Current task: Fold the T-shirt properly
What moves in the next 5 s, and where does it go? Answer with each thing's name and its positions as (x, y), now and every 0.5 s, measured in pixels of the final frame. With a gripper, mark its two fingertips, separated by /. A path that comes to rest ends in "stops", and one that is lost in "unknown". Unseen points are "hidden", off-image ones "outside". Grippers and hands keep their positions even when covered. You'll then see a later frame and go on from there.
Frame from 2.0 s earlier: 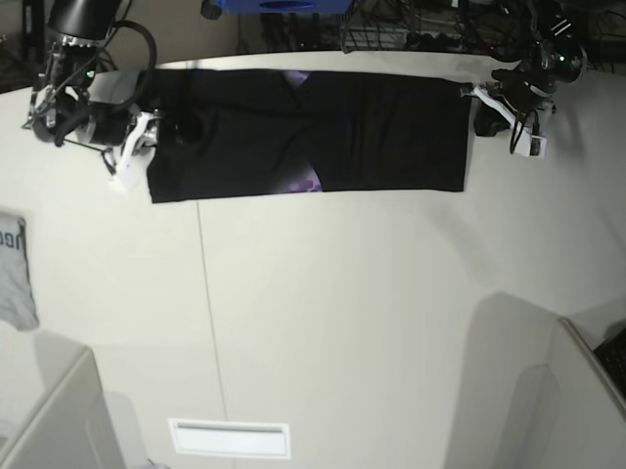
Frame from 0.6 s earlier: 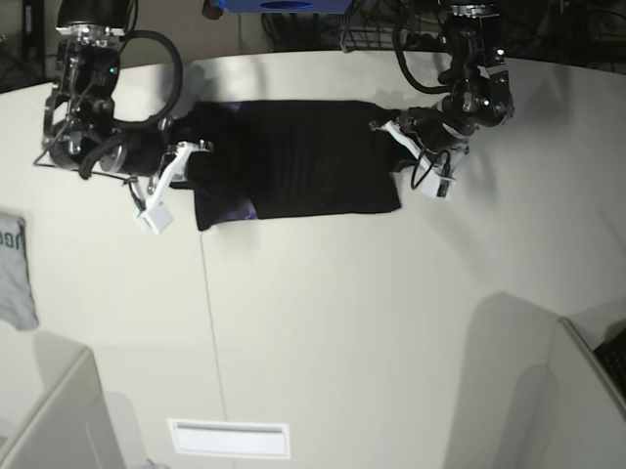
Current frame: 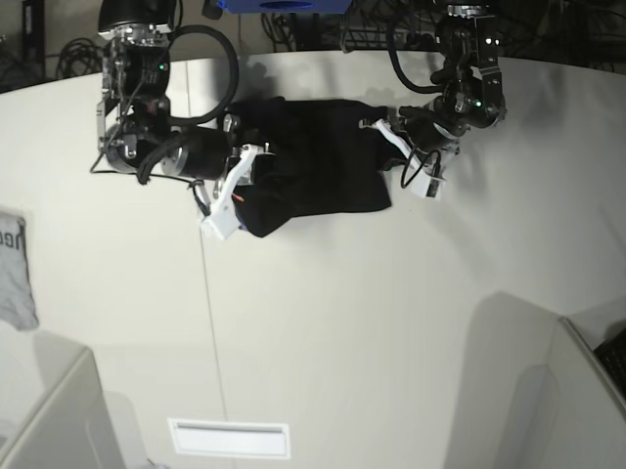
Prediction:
black T-shirt with sun print: (308, 160) (311, 160) (312, 160) (312, 159) (315, 158) (317, 156) (319, 155) (320, 156) (325, 158) stops
robot's left gripper: (376, 166)/(376, 166) (376, 166)/(376, 166) (377, 165)/(376, 165) (453, 140)/(452, 140) (532, 110)/(532, 110) (537, 113)/(536, 113) (583, 92)/(583, 92) (585, 92)/(585, 92) (583, 91)/(582, 91) (493, 128)/(472, 124) (424, 156)/(385, 150)
robot's right gripper: (296, 180)/(293, 180) (311, 180)/(308, 180) (326, 187)/(323, 187) (325, 182)/(321, 182) (359, 179)/(343, 180) (431, 156)/(413, 163) (311, 169)/(310, 169) (313, 141)/(312, 141) (372, 192)/(372, 192) (293, 232)/(293, 232) (224, 201)/(224, 201)

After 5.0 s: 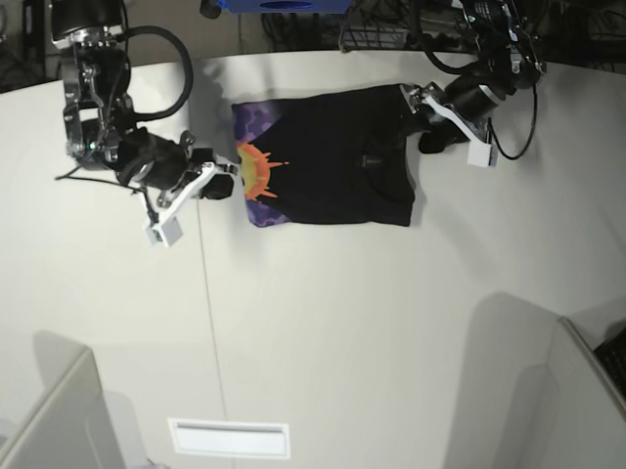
black T-shirt with sun print: (326, 158) (326, 158) (327, 162) (336, 156) (319, 172) (320, 194) (309, 194) (300, 193) (299, 183) stops
robot's left gripper: (424, 156)/(385, 150) (391, 174)/(358, 176) (367, 178)/(362, 179) (373, 190)/(368, 185) (345, 222)/(342, 214) (318, 235)/(319, 227) (297, 229)/(297, 221) (288, 255)/(293, 215) (292, 297)/(295, 235) (383, 221)/(383, 221) (381, 31)/(381, 31)
robot's right gripper: (224, 201)/(224, 201) (210, 209)/(210, 209) (122, 209)/(122, 209) (120, 197)/(120, 197) (122, 179)/(121, 179) (114, 169)/(114, 169) (113, 165)/(113, 165) (113, 165)/(113, 165) (113, 164)/(113, 164) (113, 141)/(113, 141) (120, 39)/(120, 39)

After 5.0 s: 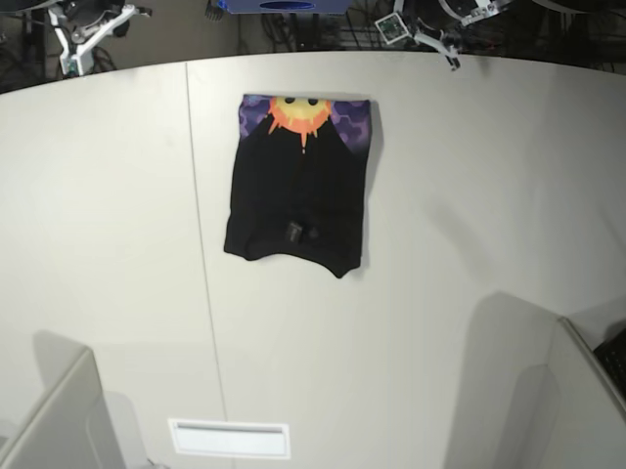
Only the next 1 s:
robot's left gripper: (381, 31)/(381, 31) outside outside
robot's right gripper: (120, 39)/(120, 39) outside outside

